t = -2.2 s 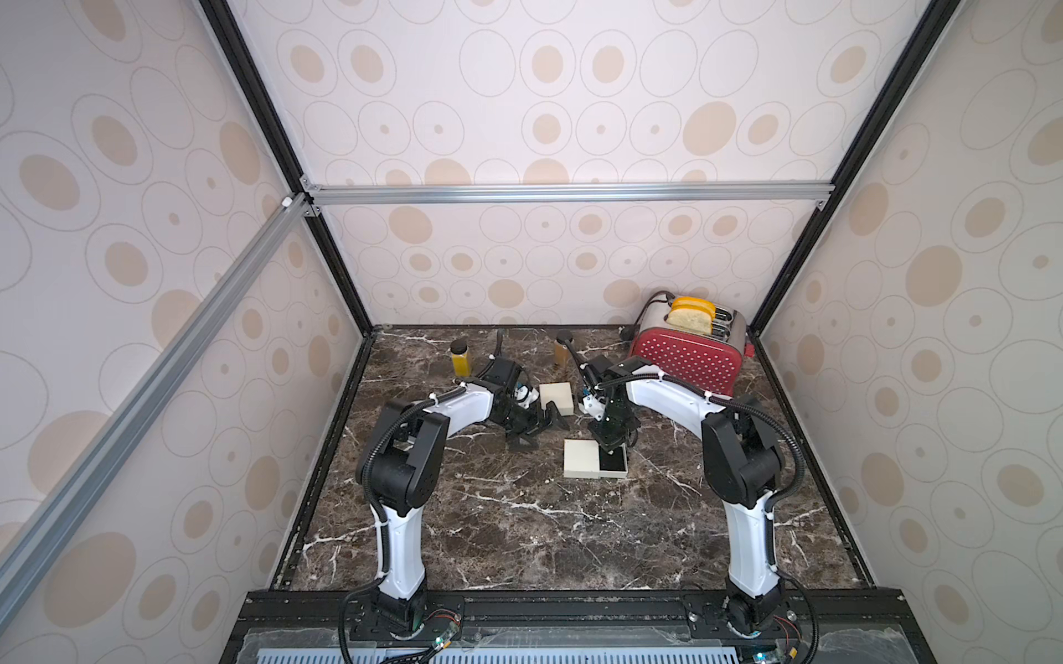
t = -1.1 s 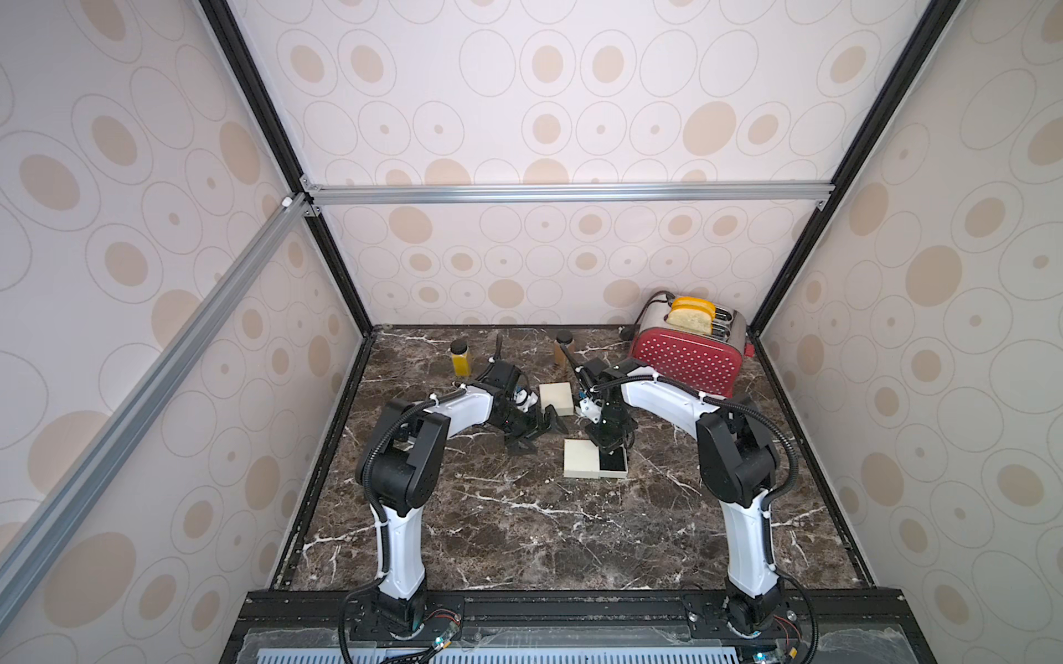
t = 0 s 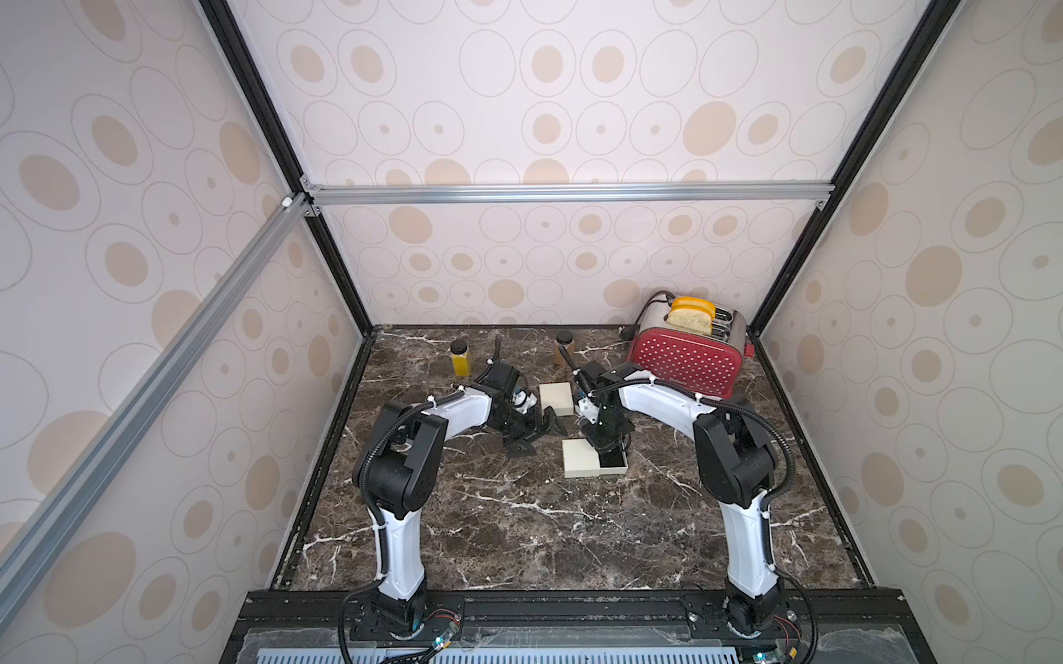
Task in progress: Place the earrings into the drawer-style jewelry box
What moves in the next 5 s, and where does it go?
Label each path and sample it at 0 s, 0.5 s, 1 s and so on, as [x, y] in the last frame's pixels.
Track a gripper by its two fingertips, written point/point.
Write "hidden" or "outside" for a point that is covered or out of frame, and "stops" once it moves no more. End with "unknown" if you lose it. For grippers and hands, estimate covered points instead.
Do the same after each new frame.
robot's left gripper: [538, 452]/[565, 433] [538, 450]/[565, 431] [539, 450]/[566, 431] [554, 458]/[580, 440] [519, 468]/[552, 451] [481, 497]/[511, 472] [480, 495]/[511, 472] [482, 494]/[512, 471] [483, 494]/[513, 470] stops
robot's right gripper: [601, 451]/[603, 451] [596, 452]/[606, 448] [597, 447]/[608, 442] [613, 463]/[640, 456] [599, 468]/[633, 456] [525, 532]/[546, 513] [522, 535]/[536, 521] [529, 537]/[539, 527] [535, 534]/[537, 532] [553, 526]/[554, 525] [563, 519]/[572, 510]

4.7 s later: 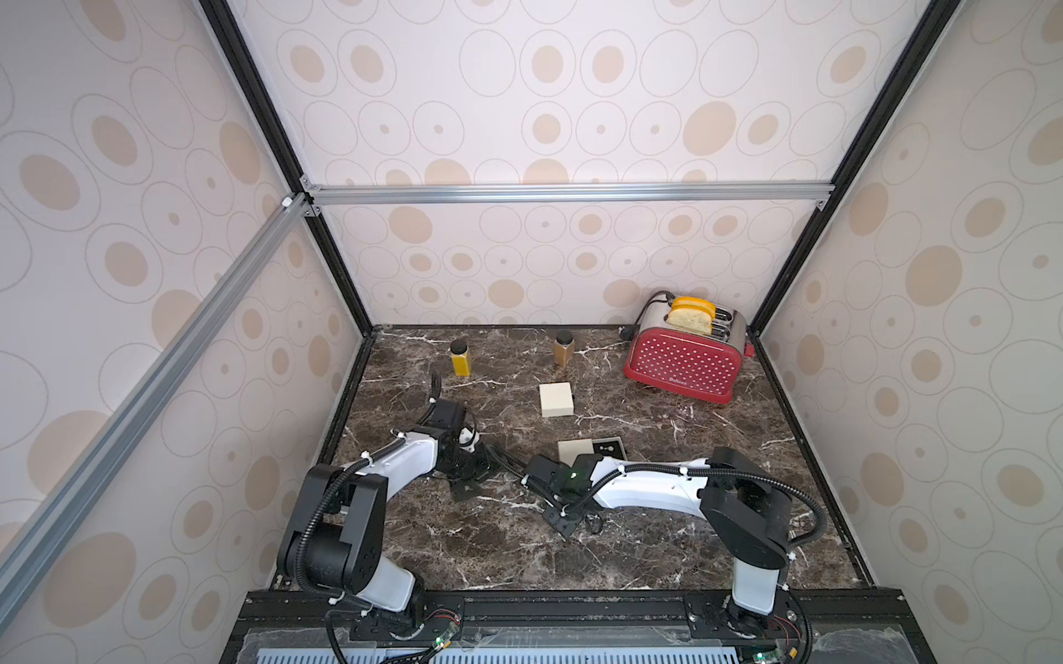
robot's left gripper: [486, 491]/[515, 467] [490, 488]/[518, 464] [491, 488]/[518, 464] [491, 487]/[519, 463] [492, 487]/[519, 463] [497, 485]/[522, 460] [530, 474]/[545, 455] [541, 468]/[549, 458] [555, 478]/[557, 476] stops
robot's right gripper: [565, 516]/[566, 514] [562, 519]/[571, 509] [564, 517]/[569, 512] [567, 517]/[572, 512] [567, 516]/[570, 514] [566, 509]/[567, 508] [562, 492]/[563, 491] [557, 492]/[558, 490] [556, 484]/[557, 483] stops

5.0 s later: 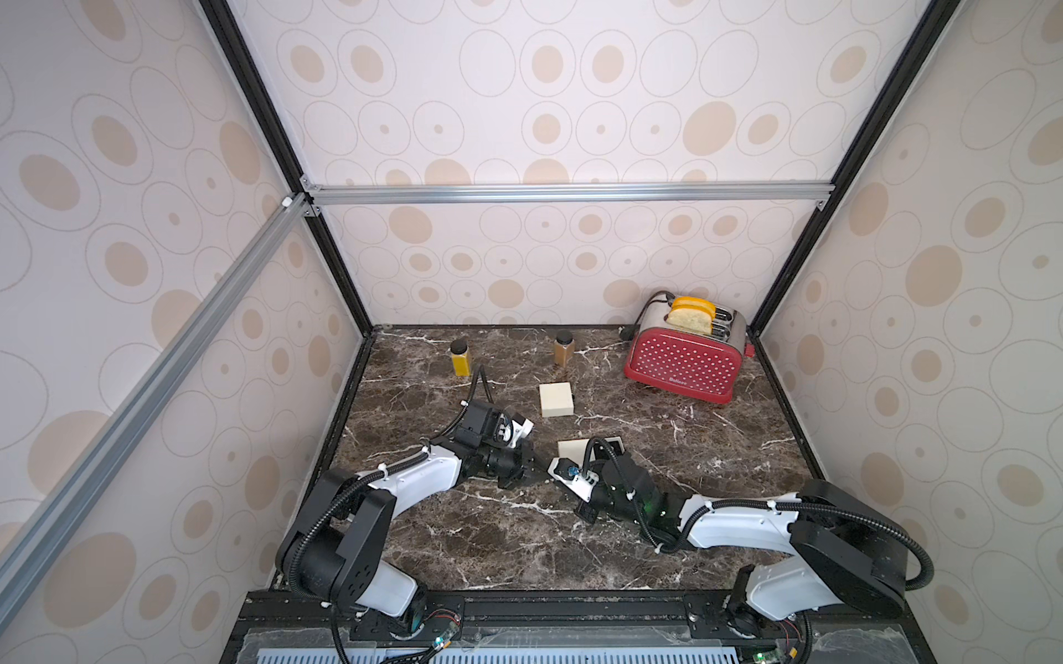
small silver earring: hidden hidden [570, 456] [565, 449] [561, 447] [558, 447] [558, 447] [557, 447] [574, 450] [595, 455] hidden
robot's left gripper: [555, 475]/[555, 475] [554, 476]/[554, 476] [558, 453]/[558, 453] [561, 447]/[561, 447] [562, 446]/[562, 446] [561, 446]/[561, 446] [559, 444]/[559, 444] [559, 444]/[559, 444] [546, 450]/[564, 428] [538, 449]/[566, 429] [537, 448]/[567, 430]
robot's right gripper: [556, 481]/[556, 480] [549, 491]/[568, 462] [573, 455]/[586, 451] [572, 449]/[579, 448] [564, 447]/[569, 447] [562, 449]/[564, 449] [561, 450]/[563, 451] [560, 450]/[560, 450] [573, 455]/[574, 455] [623, 461]/[624, 461] [619, 460]/[621, 460]

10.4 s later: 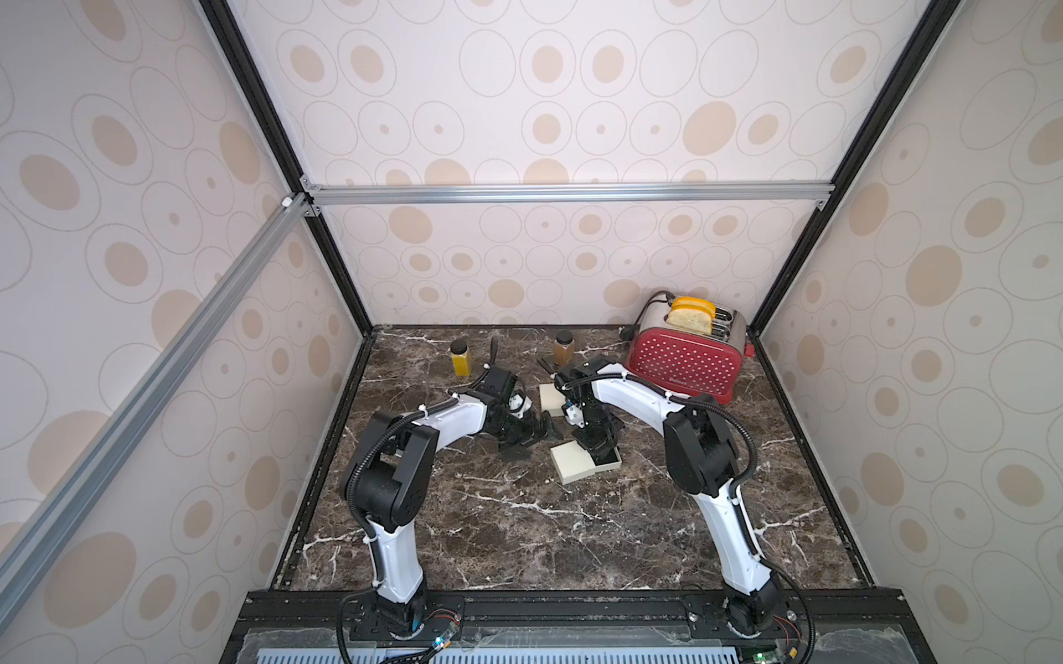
cream drawer-style jewelry box: [586, 460] [582, 461] [581, 461] [581, 461] [581, 461] [580, 461] [576, 463] [573, 464] [573, 463] stops
robot's left gripper: [533, 456]/[561, 438] [533, 456]/[562, 437] [534, 456]/[562, 437] [536, 465]/[564, 447] [545, 459]/[574, 440] [551, 451]/[579, 432] [554, 451]/[581, 432] [533, 458]/[561, 437] [548, 464]/[575, 443] [549, 462]/[576, 441] [527, 460]/[559, 446]
robot's right gripper: [600, 458]/[601, 458] [593, 461]/[601, 456] [591, 457]/[603, 451] [596, 445]/[621, 439] [590, 453]/[617, 450] [585, 455]/[610, 455] [581, 456]/[604, 456] [580, 459]/[604, 459] [576, 457]/[599, 459] [572, 459]/[581, 460] [578, 455]/[602, 456]

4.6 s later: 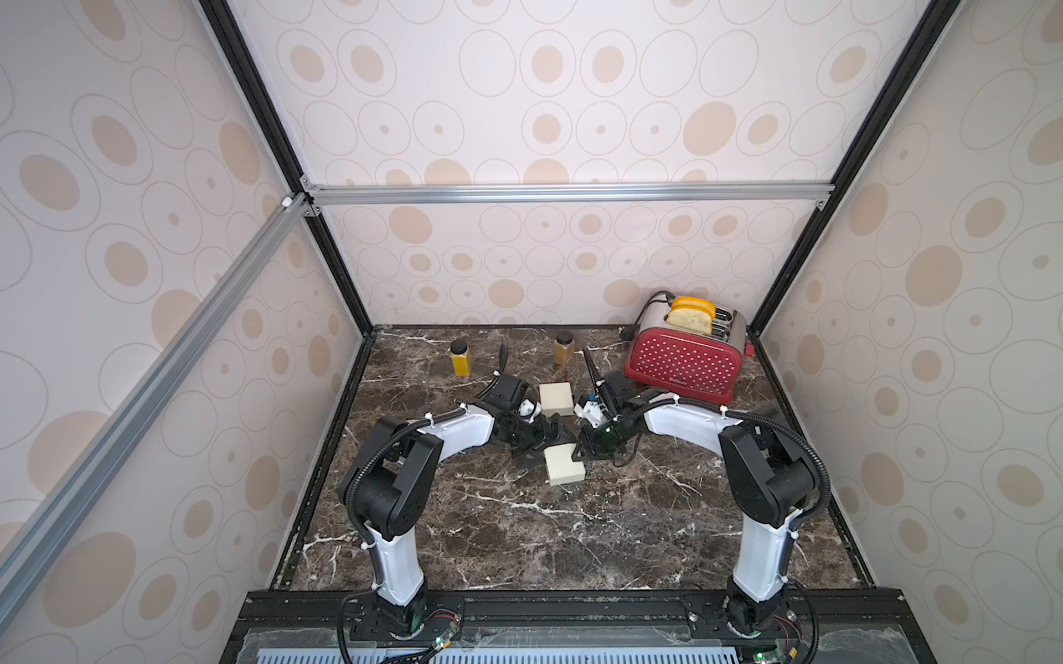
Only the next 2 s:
robot's left gripper: [549, 462]/[576, 441] [509, 451]/[544, 442] [428, 425]/[469, 431] [420, 411]/[459, 415] [406, 418]/[445, 416]
robot's right gripper: [573, 459]/[581, 460] [588, 443]/[614, 442] [666, 413]/[701, 408] [701, 428]/[740, 429] [705, 415]/[747, 419]

